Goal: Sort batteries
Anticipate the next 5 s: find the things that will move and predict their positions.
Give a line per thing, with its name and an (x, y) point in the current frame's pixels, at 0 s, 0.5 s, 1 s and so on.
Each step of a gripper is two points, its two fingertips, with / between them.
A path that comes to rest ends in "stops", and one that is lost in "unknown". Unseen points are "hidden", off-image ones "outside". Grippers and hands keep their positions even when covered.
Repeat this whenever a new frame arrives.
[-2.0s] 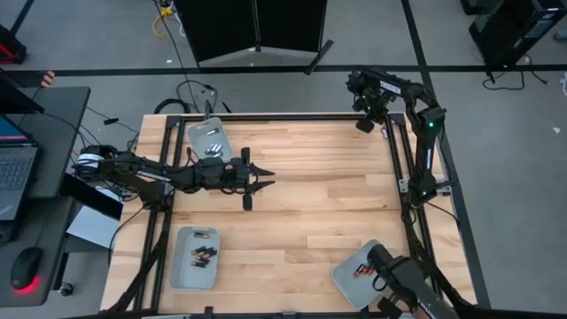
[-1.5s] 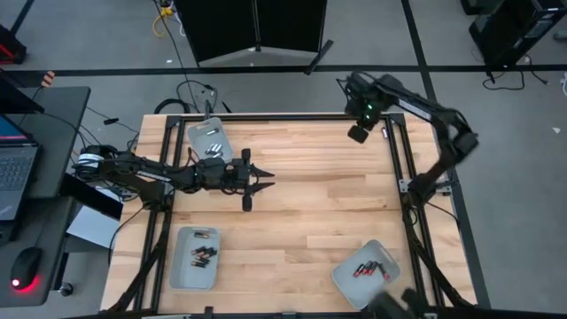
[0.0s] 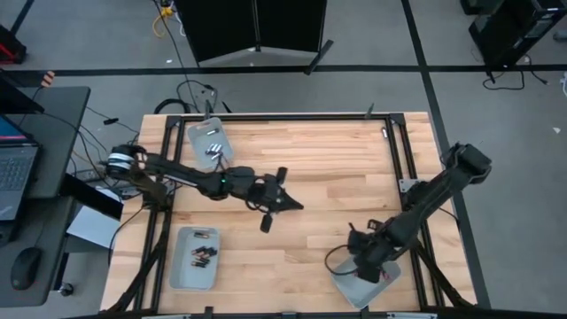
gray tray with red batteries: (366, 274) (349, 258) (336, 245) stops
robot's left gripper: (303, 209)/(303, 209) (288, 194)/(288, 194) (287, 190)/(287, 191) (287, 189)/(287, 189) (287, 188)/(287, 188) stops
robot's right gripper: (365, 256)/(365, 256) (340, 247)/(340, 247) (318, 228)/(318, 228) (347, 159)/(347, 159) (371, 138)/(371, 138) (379, 129)/(379, 129) (379, 130)/(379, 130) (383, 129)/(383, 129) (387, 131)/(387, 131) (387, 133)/(387, 133) (384, 136)/(384, 136)

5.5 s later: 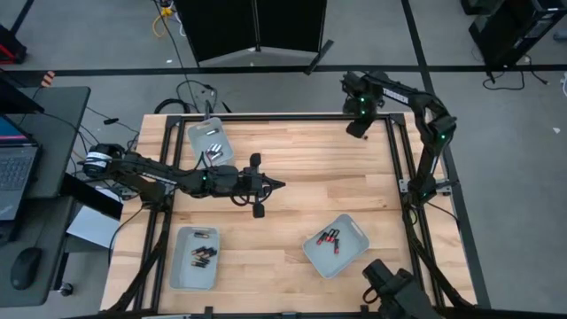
silver battery: (364, 136) hidden hidden hidden (314, 158) (310, 183) (311, 188) (312, 191) (313, 192) (307, 190) (294, 185)
robot's left gripper: (285, 184)/(285, 184) (285, 187)/(285, 187) (285, 187)/(285, 187) (287, 191)/(287, 191) (288, 185)/(288, 186) (297, 181)/(298, 190) (306, 182)/(306, 191) (314, 188)/(314, 198) (315, 193)/(315, 198) (314, 193)/(314, 197) (289, 182)/(289, 186)
robot's right gripper: (363, 133)/(365, 130) (358, 141)/(363, 135) (357, 145)/(359, 142) (346, 141)/(347, 139) (313, 161)/(313, 158) (308, 186)/(308, 183) (309, 192)/(309, 189) (309, 196)/(309, 192) (310, 197)/(309, 194) (310, 198)/(309, 192) (309, 198)/(309, 186)

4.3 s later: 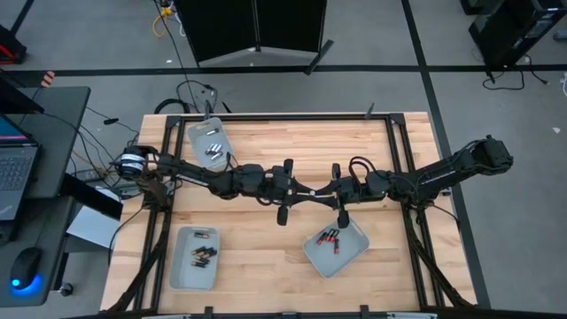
gray tray with red batteries: (336, 245) (336, 245) (336, 245) (336, 245) (336, 245) (336, 245) (336, 245) (338, 243) (342, 240) (352, 237) (362, 235)
silver battery: (313, 192) (297, 186) hidden hidden hidden hidden (209, 147) hidden hidden hidden hidden
robot's left gripper: (315, 194)/(315, 198) (304, 187)/(304, 191) (258, 170)/(258, 174) (216, 146)/(218, 149) (216, 139)/(217, 141) (213, 143)/(216, 147) (226, 132)/(229, 137) (239, 141)/(242, 146) (241, 143)/(244, 149) (241, 142)/(245, 147) (252, 143)/(255, 149)
robot's right gripper: (310, 197)/(309, 194) (310, 200)/(309, 188) (310, 194)/(310, 187) (310, 192)/(310, 191) (310, 192)/(310, 191) (311, 189)/(311, 189) (318, 212)/(318, 212) (355, 240)/(355, 239) (363, 243)/(363, 243) (381, 234)/(381, 233) (373, 219)/(373, 218)

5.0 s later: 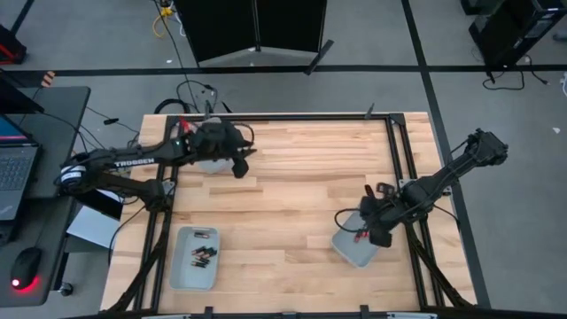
robot's left gripper: (252, 143)/(255, 149) (262, 155)/(264, 161) (258, 162)/(258, 169) (242, 165)/(243, 172) (231, 166)/(231, 173) (218, 165)/(218, 170) (217, 159)/(217, 159) stops
robot's right gripper: (373, 219)/(373, 218) (321, 198)/(321, 198) (310, 175)/(310, 175) (329, 161)/(329, 160) (345, 160)/(345, 160) (355, 162)/(355, 162) (357, 159)/(357, 159) (360, 153)/(360, 152) stops

